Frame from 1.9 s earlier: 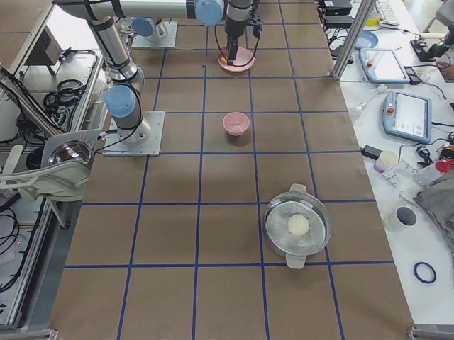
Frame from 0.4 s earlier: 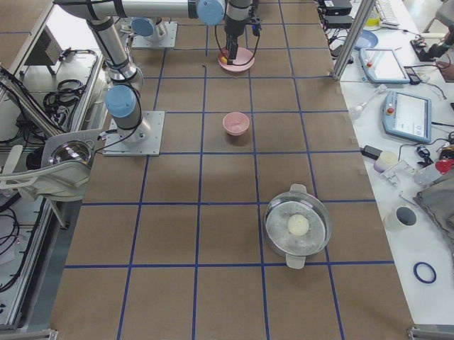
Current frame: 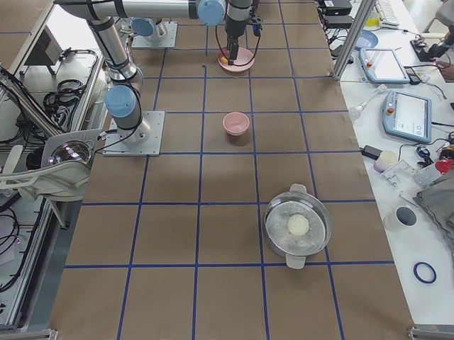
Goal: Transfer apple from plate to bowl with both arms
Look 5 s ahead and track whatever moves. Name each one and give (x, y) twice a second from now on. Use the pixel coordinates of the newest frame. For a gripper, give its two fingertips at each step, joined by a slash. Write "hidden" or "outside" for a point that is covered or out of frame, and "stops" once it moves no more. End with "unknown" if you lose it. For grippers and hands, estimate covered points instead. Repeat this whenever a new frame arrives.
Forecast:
right gripper: (231, 64)/(233, 59) (232, 65)/(233, 60) (232, 66)/(233, 61) (233, 66)/(235, 61) (235, 66)/(236, 62) (237, 67)/(239, 62) (240, 83)/(242, 78) (244, 100)/(246, 95) (246, 118)/(248, 113) (244, 131)/(246, 127) (242, 131)/(244, 127)
left gripper: outside outside outside outside outside outside outside outside (226, 48)/(227, 43) (226, 56)/(228, 51) (226, 57)/(227, 52)

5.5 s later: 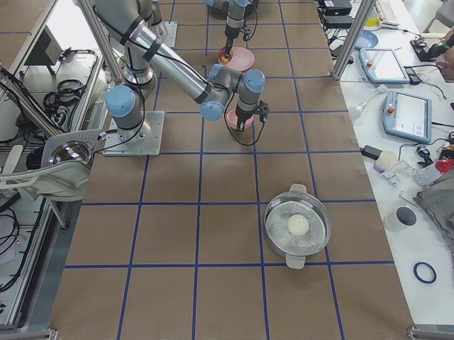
red-yellow apple: (225, 57) (232, 46) (240, 36) (243, 31) (241, 33) hidden hidden hidden hidden hidden (234, 87)
small pink bowl: (239, 120) (236, 107) (233, 94) (232, 87) (233, 88) stops
right gripper: (240, 130)/(242, 127) (236, 118)/(237, 115) (231, 107)/(233, 104) (230, 100)/(231, 97) (234, 101)/(236, 97) (244, 103)/(246, 98) (251, 108)/(253, 102) (255, 114)/(257, 108) stops
left gripper: (226, 59)/(227, 53) (234, 48)/(234, 43) (241, 38)/(242, 33) (245, 33)/(245, 28) (243, 37)/(243, 32) (242, 42)/(243, 36) (241, 52)/(242, 46) (240, 66)/(241, 60) (238, 75)/(239, 69) (236, 83)/(237, 78) (235, 81)/(236, 76)

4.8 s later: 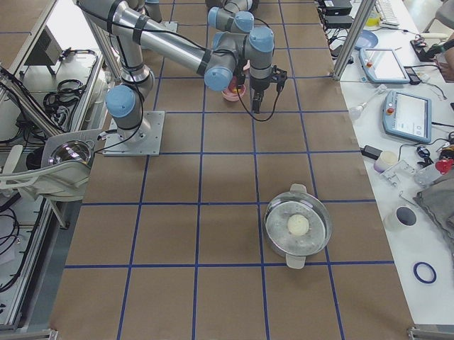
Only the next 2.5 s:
right gripper: (255, 113)/(257, 107) (254, 113)/(255, 107) (252, 107)/(253, 101) (246, 85)/(248, 79) (242, 71)/(244, 66) (239, 65)/(240, 60)
left gripper: (235, 88)/(236, 82) (236, 74)/(237, 69) (237, 64)/(238, 59) outside outside outside

